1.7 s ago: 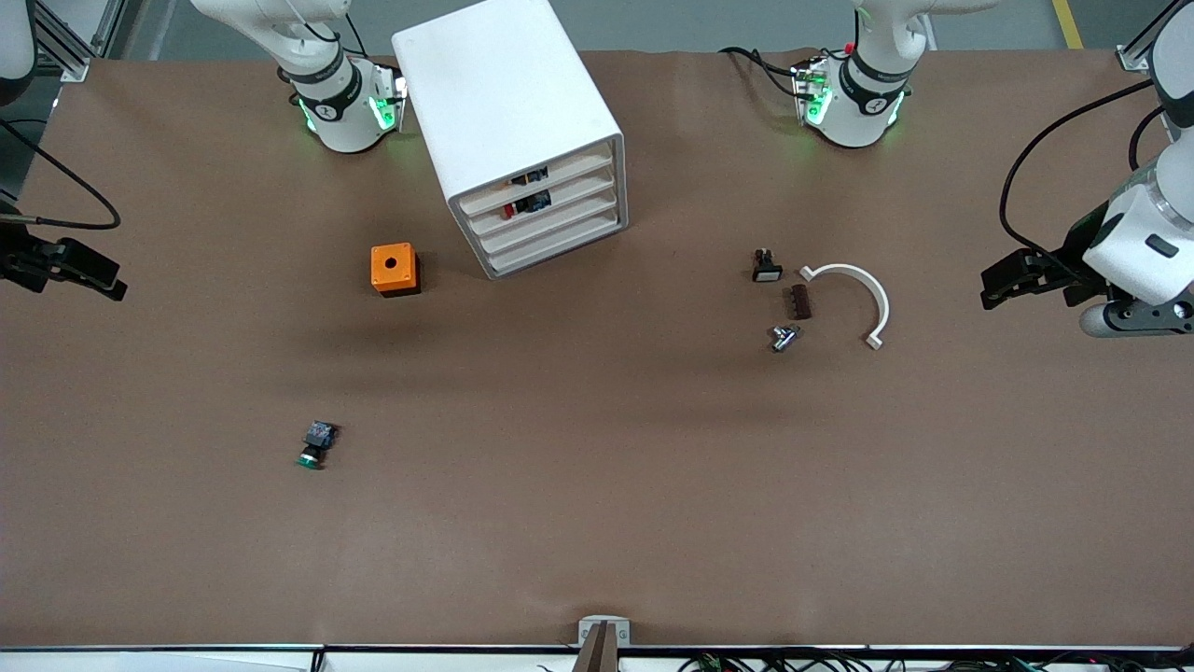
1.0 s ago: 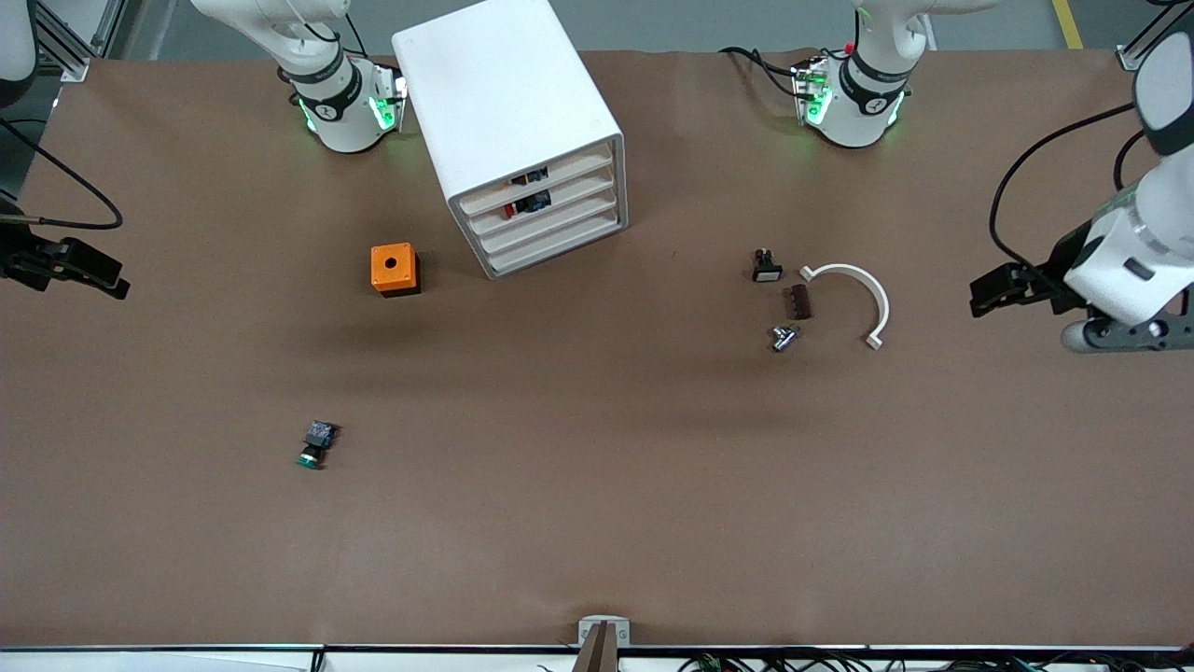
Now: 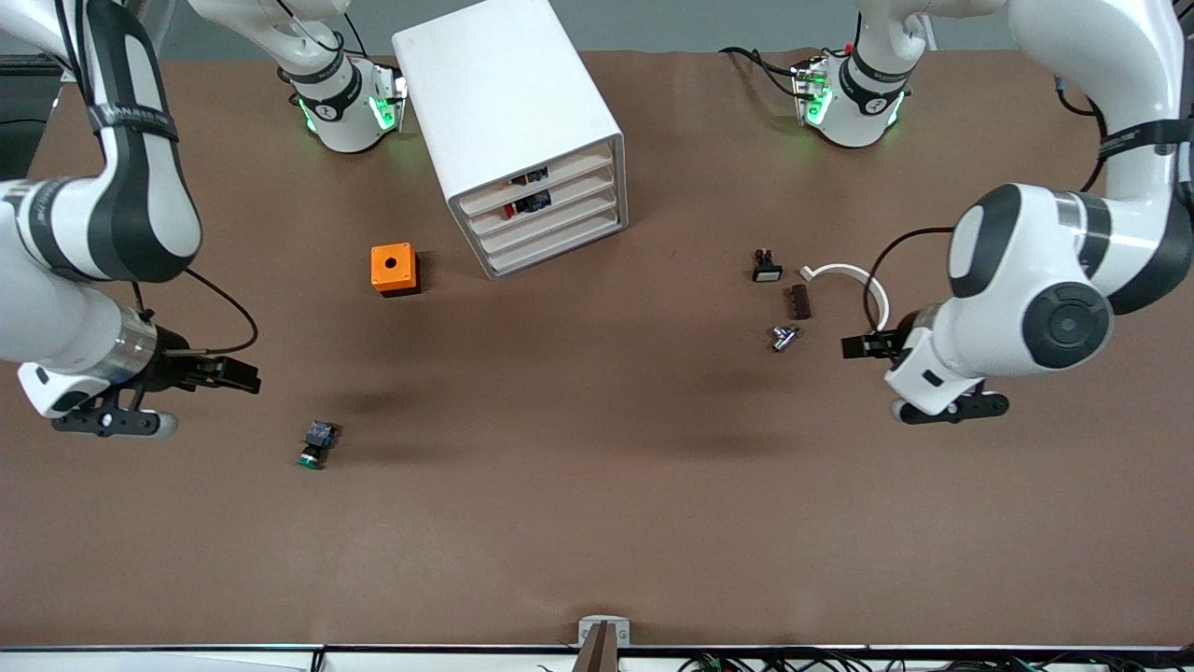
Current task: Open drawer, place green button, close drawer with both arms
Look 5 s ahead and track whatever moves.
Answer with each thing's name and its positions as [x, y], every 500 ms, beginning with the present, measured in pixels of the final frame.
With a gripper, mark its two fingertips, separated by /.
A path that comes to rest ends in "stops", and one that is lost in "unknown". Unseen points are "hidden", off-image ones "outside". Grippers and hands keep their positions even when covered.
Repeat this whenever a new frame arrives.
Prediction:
green push button: [317, 444] [317, 444] [317, 444] [317, 444] [317, 444] [318, 441] [326, 430] [339, 408] [356, 375] [386, 340] [444, 314]
white drawer: [524, 175] [524, 175] [524, 175] [524, 175] [524, 175] [524, 175] [524, 175] [524, 175] [524, 175] [529, 185] [542, 209]
robot's left gripper: [850, 347]/[911, 340] [752, 332]/[801, 298] [684, 342]/[705, 290] [643, 334]/[645, 287] [609, 295]/[605, 259] [586, 254]/[584, 232] [583, 229]/[581, 210] [581, 202]/[579, 190] [581, 197]/[581, 192] [585, 206]/[584, 201] [597, 231]/[597, 227]
robot's right gripper: [196, 385]/[255, 388] [249, 421]/[298, 429] [287, 425]/[328, 437] [297, 430]/[335, 442] [310, 435]/[328, 441] [313, 431]/[331, 437] [320, 418]/[338, 426] [339, 394]/[357, 404] [352, 361]/[370, 374] [382, 319]/[401, 336] [441, 291]/[458, 310]

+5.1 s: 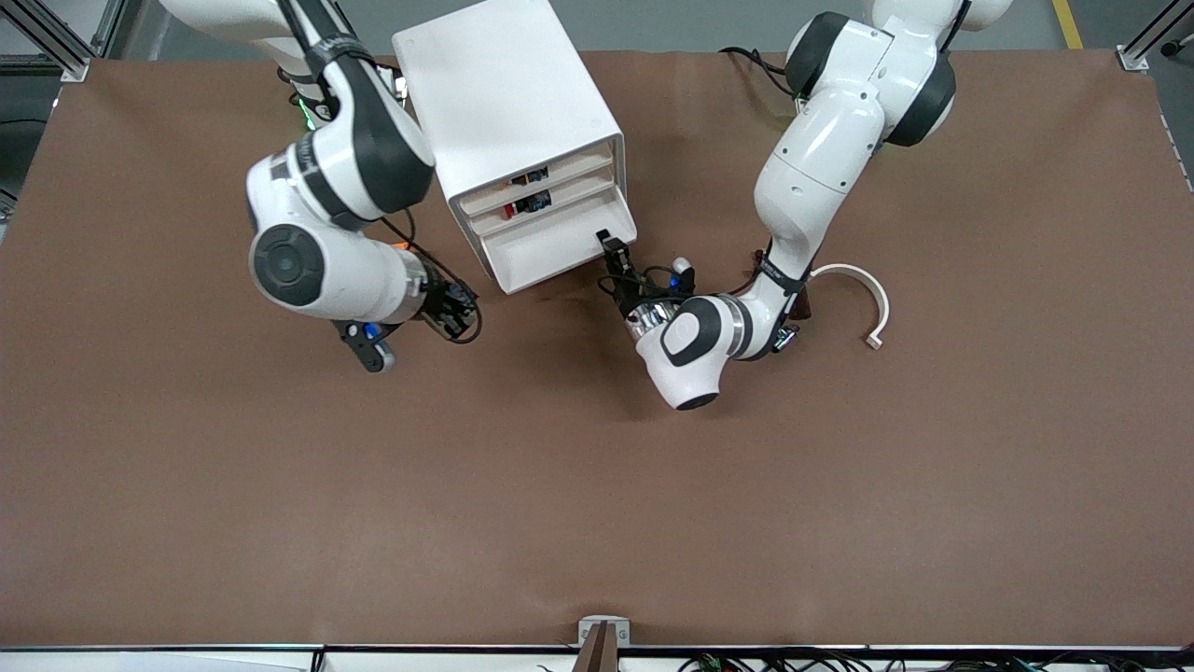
green push button: [453, 310] [528, 289] [558, 280] [562, 288] [562, 289] [562, 289] [562, 289] [562, 289] [562, 289] [562, 289] hidden
white drawer: [545, 213] [558, 239] stops
robot's left gripper: [599, 234]/[599, 230] [611, 261]/[610, 256] [612, 281]/[611, 260] [618, 310]/[631, 273] [636, 348]/[661, 304] [634, 376]/[666, 333] [635, 399]/[672, 364] [617, 399]/[661, 372] [607, 374]/[654, 355] [582, 349]/[631, 336] [563, 322]/[611, 310]
robot's right gripper: [452, 289]/[468, 308] [525, 271]/[537, 291] [562, 263]/[571, 283] [570, 274]/[578, 293] [552, 266]/[566, 301] [455, 283]/[483, 329] [282, 313]/[328, 347] [166, 307]/[225, 318] [103, 301]/[171, 298] [72, 278]/[144, 276] [67, 277]/[141, 274]

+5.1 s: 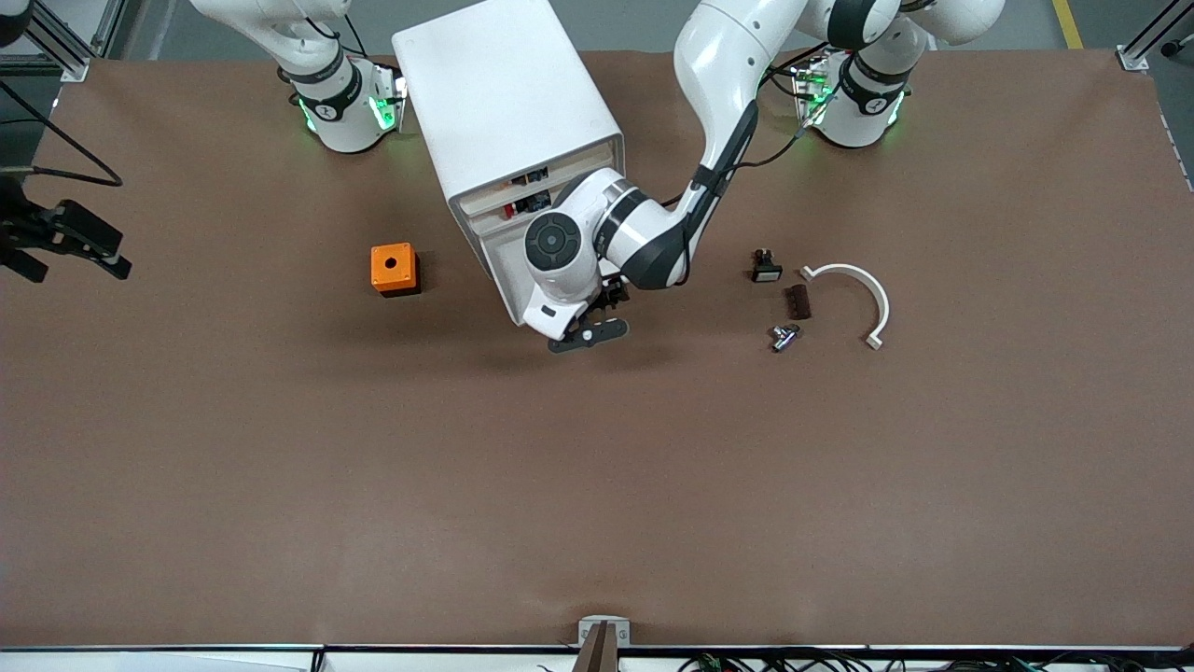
white drawer: [560, 243] [546, 218] [535, 196] [526, 177] stops
robot's left gripper: [562, 317]/[609, 304] [543, 293]/[589, 279] [531, 274]/[574, 256] [522, 252]/[564, 234] [520, 246]/[562, 228] [539, 289]/[582, 266] [623, 317]/[679, 294] [841, 278]/[907, 268] [973, 253]/[1045, 247] [974, 265]/[1043, 259] [966, 283]/[1035, 279]
robot's right gripper: [50, 276]/[127, 273] [23, 276]/[104, 274] [24, 281]/[104, 280] stops

